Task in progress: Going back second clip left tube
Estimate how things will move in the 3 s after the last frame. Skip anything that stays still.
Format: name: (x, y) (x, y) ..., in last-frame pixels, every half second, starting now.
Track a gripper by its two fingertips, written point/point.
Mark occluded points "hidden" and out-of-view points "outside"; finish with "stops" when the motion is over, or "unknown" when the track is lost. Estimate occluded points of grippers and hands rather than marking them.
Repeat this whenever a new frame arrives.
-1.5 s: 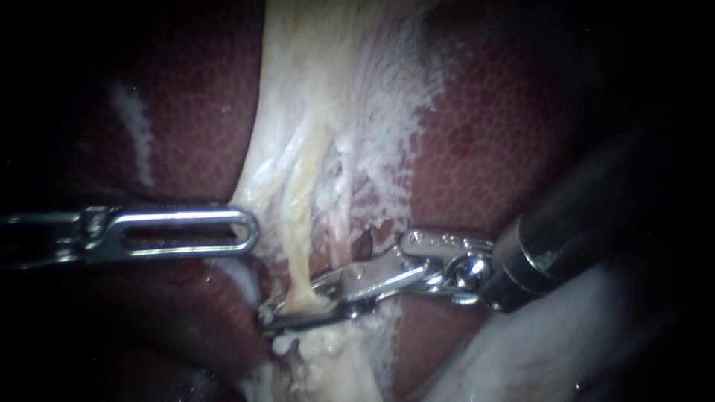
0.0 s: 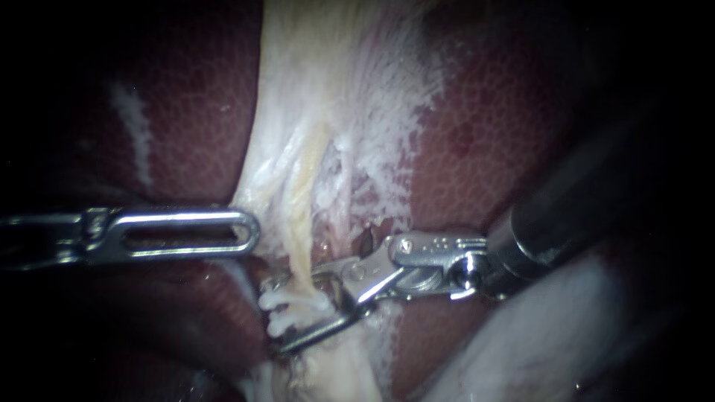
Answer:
right gripper: (266, 283)/(276, 351) (259, 281)/(272, 349) (285, 272)/(299, 342) (319, 262)/(333, 333) (360, 242)/(372, 316) (401, 218)/(413, 296) (435, 200)/(446, 280)

